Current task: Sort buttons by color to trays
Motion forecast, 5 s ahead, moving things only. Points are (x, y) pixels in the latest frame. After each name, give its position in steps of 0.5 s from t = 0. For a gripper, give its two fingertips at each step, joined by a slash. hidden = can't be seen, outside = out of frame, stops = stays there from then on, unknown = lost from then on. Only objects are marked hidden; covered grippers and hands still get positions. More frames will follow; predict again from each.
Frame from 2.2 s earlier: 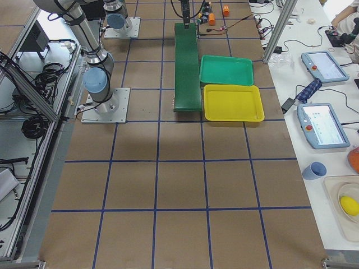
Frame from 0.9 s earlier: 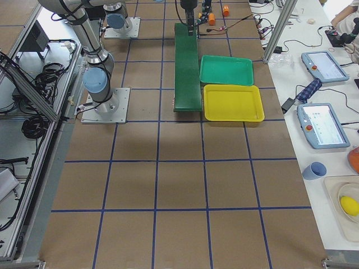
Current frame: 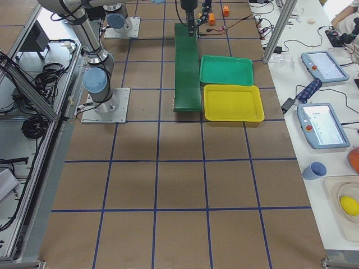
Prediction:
robot's left gripper: outside outside outside outside outside (229, 1)/(230, 7) (229, 5)/(230, 10) (229, 7)/(230, 13) (229, 9)/(230, 14) (228, 11)/(229, 16) (227, 11)/(228, 16)

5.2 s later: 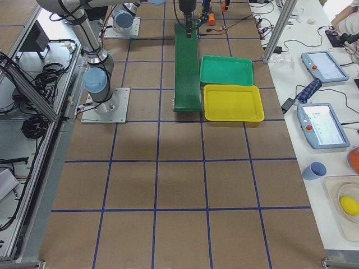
orange cylinder with white print: (224, 7) (213, 9) (201, 12) hidden hidden hidden hidden hidden hidden (188, 32) (188, 33)
robot's left gripper: (227, 8)/(227, 12) (222, 6)/(222, 11) (204, 11)/(204, 15) (195, 17)/(195, 22) (192, 22)/(191, 27) (192, 22)/(190, 28) (197, 14)/(196, 19) outside/(207, 4) outside/(213, 5) (215, 9)/(215, 15) (215, 14)/(215, 20)

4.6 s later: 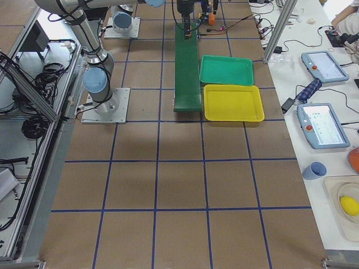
orange cylinder with white print: (188, 32) (188, 33) (188, 35) (188, 36) (188, 37) (188, 38) (188, 40) (188, 41) (188, 42) (188, 44) (188, 45)
plain orange cylinder: (211, 19) (211, 19) (211, 19) (211, 18) (211, 14) (210, 11) hidden hidden hidden hidden (188, 27)
robot's left gripper: (215, 10)/(216, 16) (215, 15)/(215, 20) (215, 16)/(215, 22) (214, 18)/(215, 23) (214, 19)/(214, 24) (214, 12)/(214, 17) (205, 11)/(205, 16) (194, 19)/(194, 23) (190, 22)/(189, 26) (190, 23)/(190, 28) (193, 19)/(192, 24)

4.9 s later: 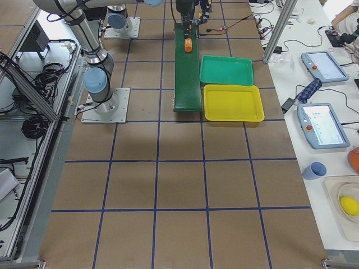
orange cylinder with white print: (188, 45) (188, 47) (188, 49) (188, 50) (188, 52) (188, 54) (188, 56) (189, 58) (189, 60) (189, 61) (189, 63)
plain orange cylinder: (188, 27) (188, 29) (188, 30) (188, 32) (187, 33) (186, 35) (186, 36) (186, 38) (186, 40) (186, 41) (186, 43)
yellow push button: (206, 6) (206, 6) (206, 6) (206, 6) (206, 6) (206, 6) (206, 6) (205, 6) (203, 6) (202, 7) (198, 10)
robot's left gripper: (192, 20)/(191, 26) (197, 4)/(198, 9) outside outside outside/(206, 5) (206, 2)/(205, 8) (206, 5)/(205, 9) (206, 5)/(206, 7) (206, 0)/(206, 2) (204, 3)/(203, 4) (196, 17)/(195, 19)
robot's right gripper: (185, 27)/(186, 38) (185, 27)/(186, 39) (184, 27)/(186, 39) (180, 29)/(181, 40) (173, 31)/(174, 42) stops

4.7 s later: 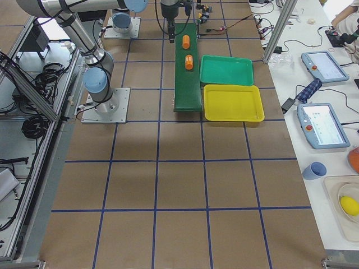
orange cylinder with white print: (189, 62) (189, 64) (189, 66) (189, 68) (189, 70) (189, 72) (189, 74) (190, 75) (190, 77) (190, 79) (190, 81)
plain orange cylinder: (186, 42) (186, 44) (186, 45) (186, 47) (186, 49) (186, 50) (186, 52) (186, 53) (186, 55) (186, 57) (186, 59)
yellow push button: (201, 7) (196, 14) (191, 21) (190, 24) (190, 26) (190, 28) (189, 29) (189, 31) (189, 32) stops
robot's left gripper: (200, 9)/(199, 10) (193, 22)/(193, 24) (189, 24)/(189, 26) (188, 24)/(187, 26) (188, 16)/(187, 21) (195, 1)/(194, 8) outside outside/(210, 5) (210, 3)/(210, 9) (210, 7)/(209, 12) (209, 12)/(208, 14)

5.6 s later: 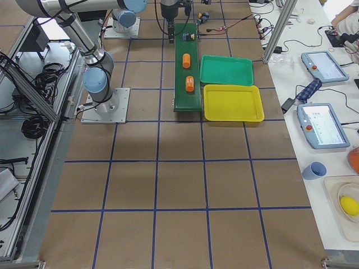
orange cylinder with white print: (190, 83) (190, 85) (190, 87) (190, 89) (190, 92) (191, 94) (191, 96) (191, 98) (191, 100) (191, 103) (191, 105)
plain orange cylinder: (186, 61) (186, 62) (186, 64) (186, 66) (187, 68) (187, 70) (187, 72) (187, 73) (187, 75) (187, 77) (187, 79)
yellow push button: (189, 37) (189, 38) (189, 40) (189, 41) (189, 43) (189, 44) (189, 46) (189, 47) (189, 49) (189, 50) (190, 52)
green push button: (205, 2) (199, 7) (193, 13) (189, 18) (189, 21) (188, 25) (188, 27) (188, 28) (188, 30) hidden hidden
robot's left gripper: (208, 6)/(208, 7) (200, 6)/(200, 7) (193, 16)/(192, 18) (190, 22)/(189, 24) (190, 24)/(189, 26) (193, 16)/(191, 20) (199, 1)/(198, 7) (204, 1)/(204, 7) (206, 7)/(206, 12) (206, 12)/(206, 16) (206, 13)/(206, 17)
robot's right gripper: (171, 31)/(172, 43) (171, 31)/(172, 43) (171, 31)/(172, 43) (171, 31)/(172, 43) (171, 32)/(172, 43) (171, 32)/(172, 43) (171, 32)/(172, 43) (171, 32)/(172, 43) (171, 32)/(172, 44) (173, 36)/(174, 47) (182, 54)/(183, 65)

